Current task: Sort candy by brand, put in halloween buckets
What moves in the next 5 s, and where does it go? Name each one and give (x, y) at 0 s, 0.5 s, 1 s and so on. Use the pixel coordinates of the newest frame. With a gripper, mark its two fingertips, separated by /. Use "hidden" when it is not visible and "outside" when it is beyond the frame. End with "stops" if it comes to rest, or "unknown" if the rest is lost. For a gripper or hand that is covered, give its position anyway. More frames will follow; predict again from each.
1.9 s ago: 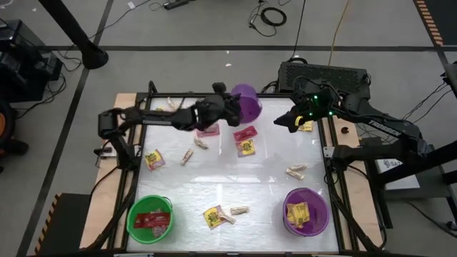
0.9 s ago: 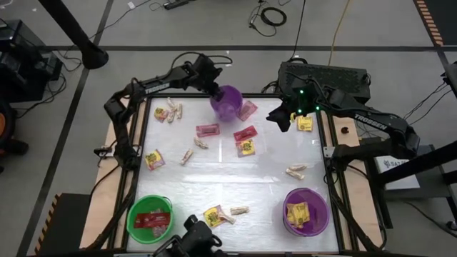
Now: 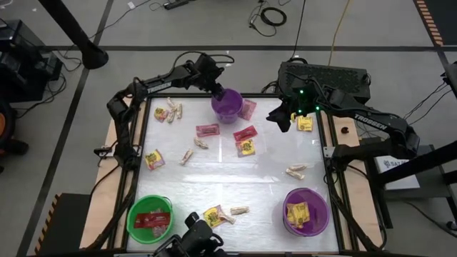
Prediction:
red candy packet: (208, 130) (208, 130) (208, 130) (208, 130) (209, 130) (199, 144) (186, 161) (173, 179) (164, 199) (155, 219) (155, 218)
robot's left gripper: (218, 86)/(222, 89) (205, 97)/(207, 102) (202, 121)/(203, 126) (202, 130)/(203, 135) (202, 132)/(202, 133) (207, 120)/(207, 120) (188, 140)/(188, 140) (165, 180)/(165, 180) (148, 209)/(148, 209) (143, 218)/(143, 218) (143, 214)/(143, 219)
robot's right gripper: (266, 118)/(268, 115) (261, 116)/(263, 112) (257, 119)/(260, 116) (257, 119)/(260, 116) (257, 119)/(260, 115) (256, 118)/(259, 115) (253, 113)/(255, 110) (249, 116)/(252, 112) (254, 126)/(257, 122) (252, 125)/(255, 122) (250, 129)/(252, 126)

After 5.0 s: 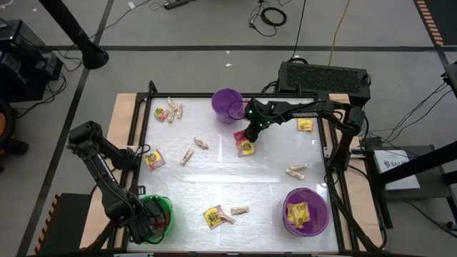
red candy packet: (245, 133) (245, 134) (246, 133) (250, 130) (240, 130) (231, 133) (229, 133) (229, 135) (229, 135) (227, 135) (224, 136)
robot's left gripper: (143, 214)/(143, 219) (143, 204)/(142, 215) (175, 169)/(175, 179) (189, 134)/(192, 144) (185, 123)/(188, 132) (204, 148)/(205, 153) (213, 134)/(215, 137) (222, 132)/(223, 135) stops
robot's right gripper: (250, 129)/(252, 126) (248, 134)/(250, 130) (255, 135)/(256, 132) (259, 132)/(259, 132) (248, 131)/(248, 131) (239, 137)/(239, 137) (238, 137)/(238, 137) (238, 138)/(238, 138) (238, 138)/(238, 138) (238, 139)/(238, 139) (237, 142)/(238, 140)

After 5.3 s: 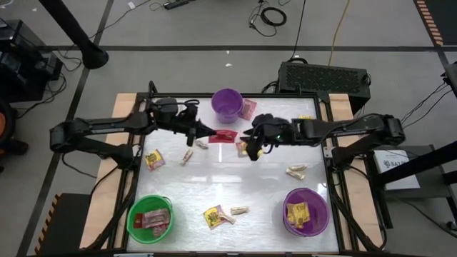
red candy packet: (223, 136) (179, 164) (146, 191) (142, 210) (144, 213) (145, 214) (152, 212) stops
red candy packet: (247, 110) (247, 110) (247, 110) (247, 110) (246, 110) (243, 110) (243, 110) (243, 110) (242, 111) (235, 122) (223, 140)
robot's left gripper: (216, 133)/(216, 133) (177, 158)/(177, 158) (145, 186)/(145, 186) (141, 205)/(141, 205) (144, 210)/(144, 210) (146, 210)/(146, 210) (153, 205)/(153, 206) (145, 210)/(145, 215) (169, 180)/(169, 186) (190, 158)/(189, 164) (198, 148)/(197, 155)
robot's right gripper: (240, 137)/(244, 132) (254, 122)/(258, 117) (249, 118)/(254, 115) (243, 117)/(247, 113) (244, 118)/(248, 115) (245, 120)/(249, 117) (245, 121)/(249, 118) (245, 122)/(249, 118) (246, 121)/(246, 121) (240, 129)/(240, 129) (226, 145)/(226, 145)

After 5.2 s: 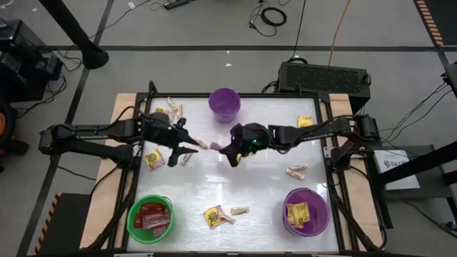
red candy packet: (218, 147) (218, 148) (218, 148) (218, 149) (218, 150) (218, 151) (199, 171) (163, 203) (149, 216) (151, 215) (154, 215)
robot's left gripper: (199, 145)/(198, 152) (208, 147)/(206, 154) (216, 143)/(214, 150) (218, 146)/(217, 153) (218, 147)/(217, 151) (218, 149)/(218, 149) (200, 159)/(200, 159) (158, 196)/(158, 196) (152, 207)/(152, 207) (154, 210)/(154, 210) (158, 206)/(155, 210)
robot's right gripper: (220, 152)/(220, 152) (219, 150)/(219, 150) (221, 152)/(221, 152) (221, 152)/(221, 152) (221, 152)/(221, 152) (221, 152)/(221, 152) (220, 165)/(224, 161) (224, 178)/(227, 170) stops

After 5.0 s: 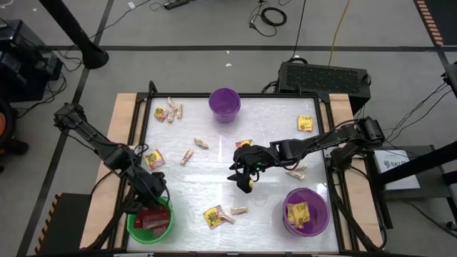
small beige wrapped candy: (201, 143) (201, 143) (201, 143) (201, 143) (201, 143) (201, 143) (201, 143) (201, 143) (202, 143) (209, 130) (225, 101)
robot's left gripper: (158, 206)/(155, 210) (158, 194)/(154, 200) (184, 159)/(181, 166) (202, 143)/(200, 149) (205, 144)/(204, 149) (203, 141)/(204, 146) (200, 143)/(199, 149) (201, 139)/(199, 145) (203, 142)/(202, 146) (211, 137)/(210, 137) (224, 102)/(224, 102)
robot's right gripper: (228, 178)/(230, 169) (226, 171)/(229, 162) (229, 163)/(233, 156) (237, 160)/(243, 155) (243, 151)/(247, 144) (262, 145)/(264, 138) (257, 141)/(260, 133) (257, 138)/(260, 131) stops

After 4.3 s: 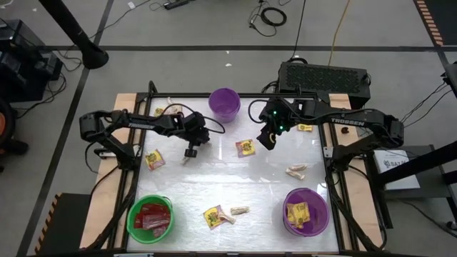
small beige wrapped candy: (203, 142) (219, 112) (226, 103) (228, 107) hidden hidden hidden hidden hidden hidden hidden
robot's left gripper: (205, 142)/(205, 142) (220, 117)/(220, 117) (223, 97)/(223, 97) (223, 102)/(224, 103) (226, 100)/(229, 102) (208, 137)/(208, 141) (239, 137)/(238, 142) (240, 143)/(240, 147) (238, 146)/(238, 147) (243, 139)/(243, 139) (224, 137)/(224, 140)
robot's right gripper: (257, 138)/(261, 132) (258, 139)/(262, 132) (256, 131)/(260, 124) (253, 126)/(257, 119) (255, 129)/(258, 121) (251, 139)/(254, 131) (257, 146)/(261, 138) (260, 152)/(263, 144) (259, 152)/(262, 143) (255, 150)/(258, 142) (244, 151)/(246, 142)

